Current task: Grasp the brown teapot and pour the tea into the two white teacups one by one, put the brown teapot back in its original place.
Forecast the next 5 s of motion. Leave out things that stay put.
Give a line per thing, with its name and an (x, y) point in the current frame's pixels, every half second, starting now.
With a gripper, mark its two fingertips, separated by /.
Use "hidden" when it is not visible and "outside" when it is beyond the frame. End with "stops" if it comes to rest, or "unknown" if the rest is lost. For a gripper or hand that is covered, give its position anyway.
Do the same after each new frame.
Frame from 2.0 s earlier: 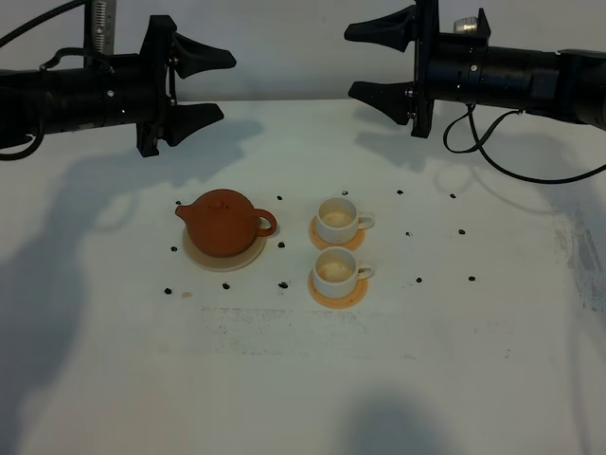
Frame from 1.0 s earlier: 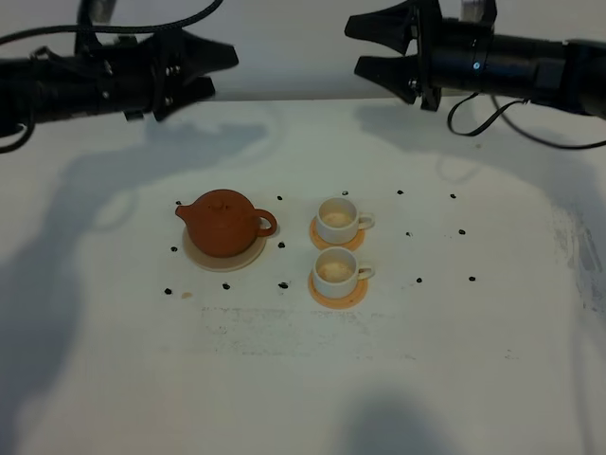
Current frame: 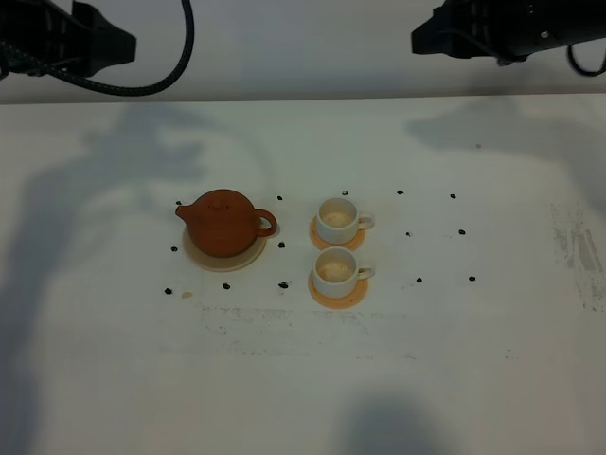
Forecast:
left gripper: (135, 47)/(119, 49) (168, 92)/(143, 85) (213, 113)/(186, 111) (243, 141)/(215, 139) (262, 154)/(234, 153) (270, 159)/(242, 159) (272, 169)/(246, 171) (275, 175)/(251, 178) (285, 195)/(261, 198) (285, 207)/(261, 211) (274, 209)/(252, 215)
right gripper: (412, 41)/(434, 38) (498, 35)/(515, 27) (550, 21)/(567, 15) outside outside outside outside outside outside outside outside

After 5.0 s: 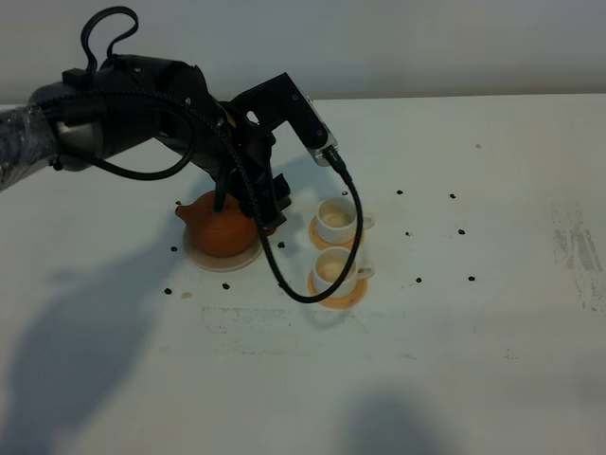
left gripper: (275, 209)/(252, 215) (273, 211)/(250, 218) (275, 222)/(256, 228) (274, 227)/(258, 234) (270, 233)/(258, 239) (266, 238)/(255, 243) (263, 239)/(252, 244) (260, 241)/(249, 245) (253, 248)/(242, 251) (246, 248)/(235, 252) (238, 249)/(228, 252)

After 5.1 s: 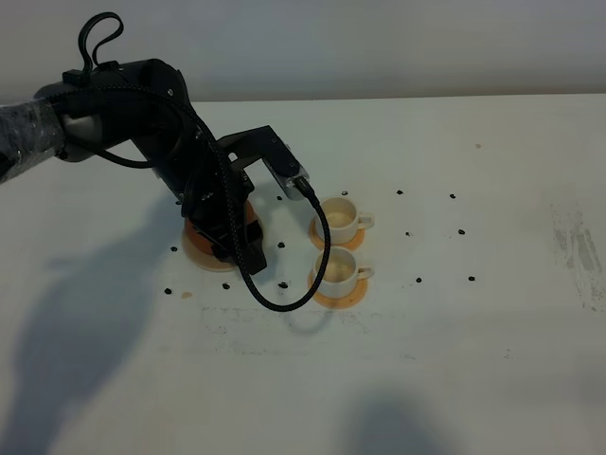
left gripper: (237, 249)/(226, 252) (242, 250)/(231, 253) (251, 250)/(240, 253) (260, 247)/(249, 251) (266, 243)/(255, 248) (270, 240)/(260, 245) (272, 238)/(262, 242) (274, 235)/(263, 240) (275, 233)/(264, 238) (278, 231)/(262, 238) (286, 221)/(262, 230)

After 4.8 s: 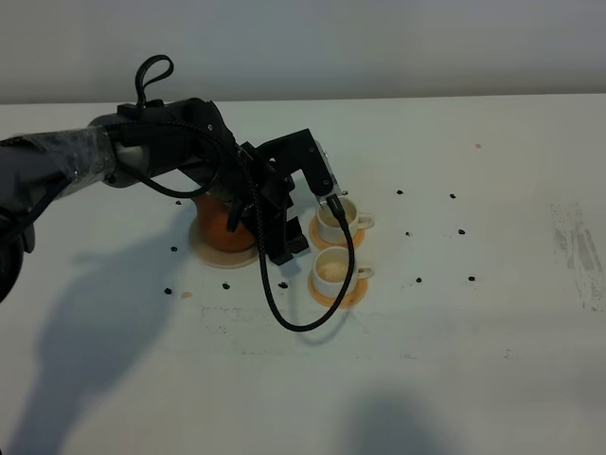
left gripper: (281, 228)/(260, 238) (292, 212)/(264, 222) (319, 211)/(287, 219) (284, 230)/(252, 233) (291, 218)/(266, 225) (298, 211)/(279, 220) (302, 214)/(282, 224) (305, 218)/(285, 227) (304, 223)/(281, 230) (299, 225)/(276, 232) (295, 232)/(273, 238)

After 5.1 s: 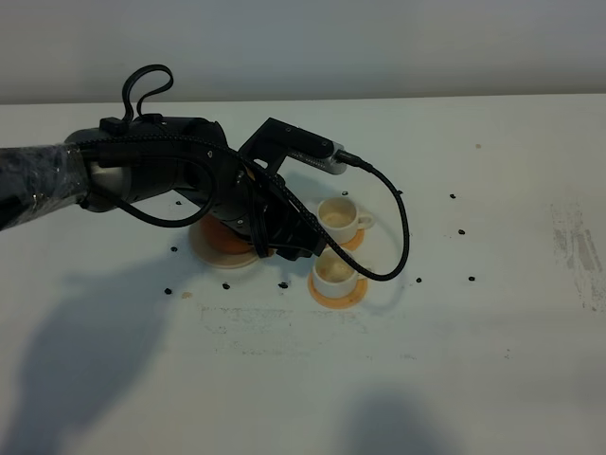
left gripper: (294, 233)/(272, 239) (287, 236)/(264, 242) (278, 240)/(257, 245) (272, 243)/(250, 247) (265, 245)/(243, 250) (259, 247)/(238, 252) (258, 247)/(238, 252) (258, 247)/(239, 251) (258, 247)/(241, 253) (263, 247)/(246, 255) (269, 246)/(248, 255)

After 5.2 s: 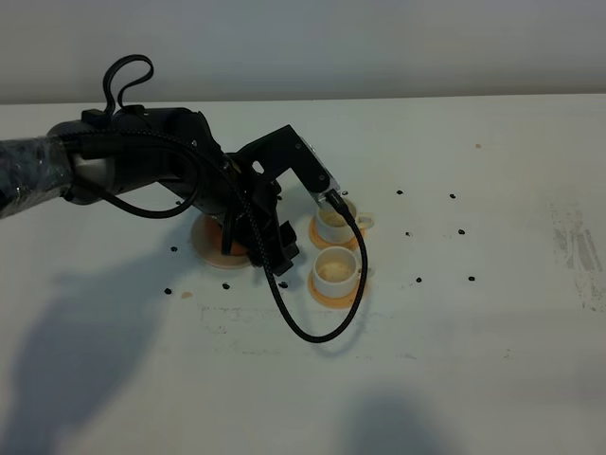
left gripper: (271, 246)/(249, 255) (299, 247)/(271, 255) (290, 255)/(264, 260) (279, 260)/(254, 264) (270, 263)/(246, 266) (267, 264)/(243, 266) (276, 257)/(252, 261) (273, 260)/(248, 263) (259, 264)/(236, 265) (249, 267)/(227, 267) (242, 267)/(222, 267)

